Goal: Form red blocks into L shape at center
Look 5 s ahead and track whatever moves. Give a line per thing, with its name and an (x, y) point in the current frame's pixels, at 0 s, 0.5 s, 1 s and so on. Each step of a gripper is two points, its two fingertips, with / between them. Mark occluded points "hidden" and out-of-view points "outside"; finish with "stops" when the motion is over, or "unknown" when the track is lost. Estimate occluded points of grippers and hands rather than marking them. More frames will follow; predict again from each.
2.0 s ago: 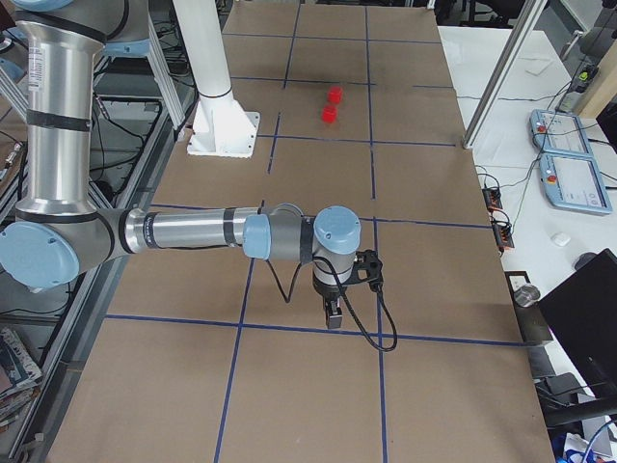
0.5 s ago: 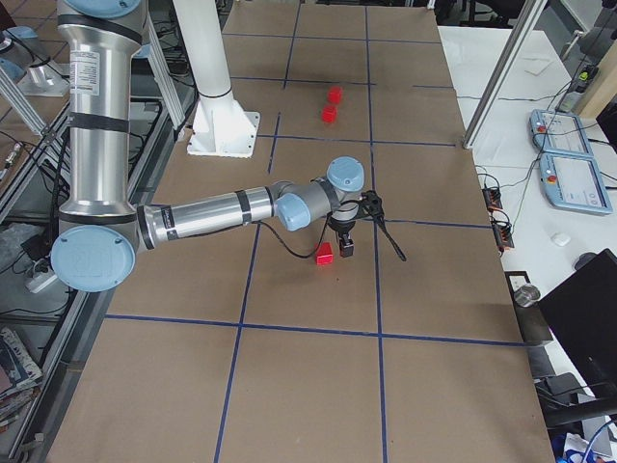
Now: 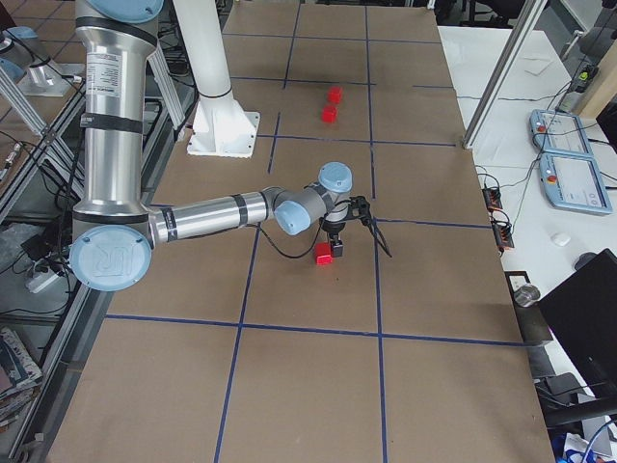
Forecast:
red cube: (324, 254) (324, 254) (324, 254) (326, 223) (328, 178) (331, 132) (327, 132) (323, 132) stops
robot's right gripper: (327, 232)/(334, 256) (319, 241)/(326, 264) (316, 247)/(322, 267) (323, 226)/(327, 239) (331, 159)/(333, 171) (325, 131)/(325, 140) (319, 130)/(318, 139) (317, 131)/(317, 139) (317, 130)/(317, 140) (337, 116)/(336, 131) (374, 133)/(376, 151)

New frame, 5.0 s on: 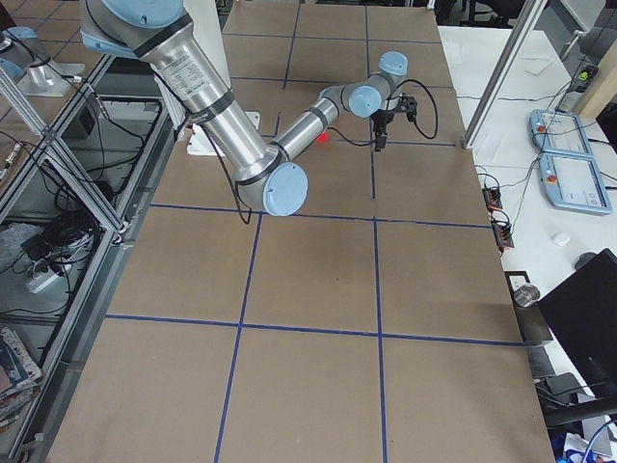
red cube: hidden hidden (329, 114) (329, 114) (329, 114) (329, 114) (329, 114) (329, 114) (332, 118) (337, 127) (337, 132)
robot's left gripper: outside/(335, 5) outside/(348, 2) (351, 8)/(346, 15) (344, 43)/(339, 50) (339, 80)/(336, 91) (335, 100)/(332, 111) (333, 110)/(329, 121) (332, 115)/(329, 124) (336, 117)/(335, 124) (342, 128)/(343, 136) (337, 133)/(338, 141)
robot's right gripper: (374, 133)/(376, 151) (398, 190)/(408, 213) (353, 262)/(365, 291) (316, 286)/(323, 319) (315, 287)/(320, 320) stops

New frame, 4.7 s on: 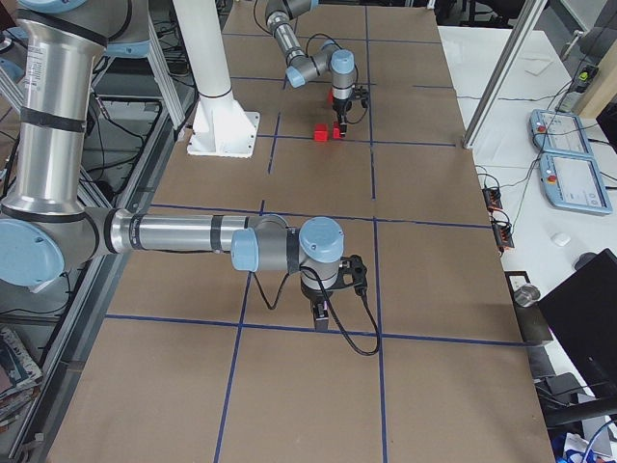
robot's left gripper: (340, 131)/(341, 139) (336, 133)/(338, 141) (336, 134)/(337, 142) (335, 134)/(336, 142) (334, 135)/(335, 143) (334, 134)/(335, 142) (334, 130)/(336, 143) (337, 115)/(337, 128) (342, 88)/(338, 101) stops

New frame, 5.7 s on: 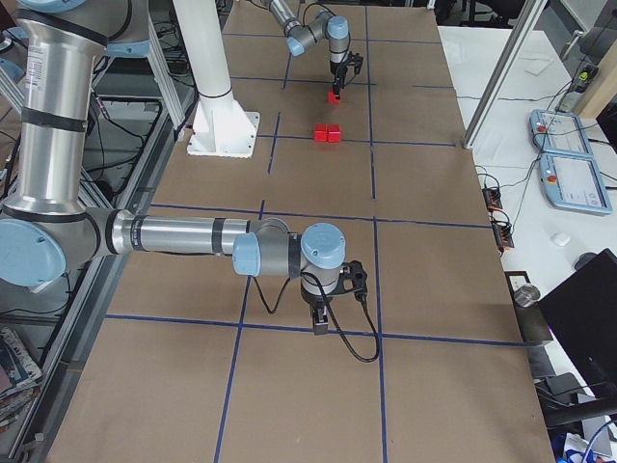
red cube: (335, 95) (335, 95) (336, 96) (338, 98) (340, 100) (338, 115) (335, 122) stops
robot's left gripper: (340, 91)/(337, 101) (340, 94)/(337, 102) (339, 92)/(339, 99) (339, 90)/(347, 95) (334, 101)/(346, 102) (332, 117)/(344, 117) (324, 123)/(337, 123) (324, 124)/(336, 124) (323, 123)/(337, 124) (320, 119)/(341, 120) (318, 94)/(336, 100)

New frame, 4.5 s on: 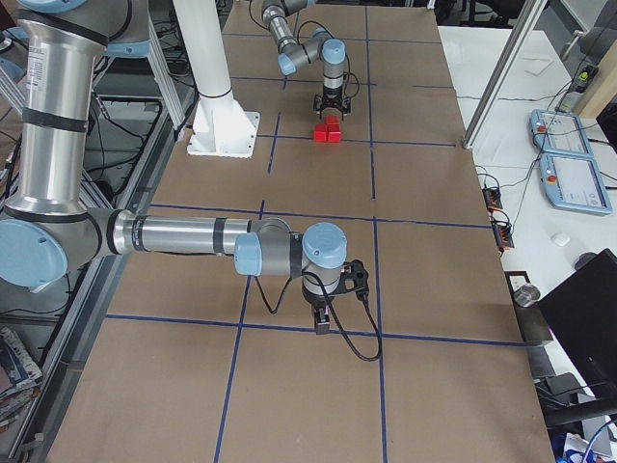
robot's left gripper: (320, 119)/(341, 120) (318, 94)/(336, 100) (324, 65)/(335, 75) (339, 33)/(339, 45) outside/(339, 9) outside stops

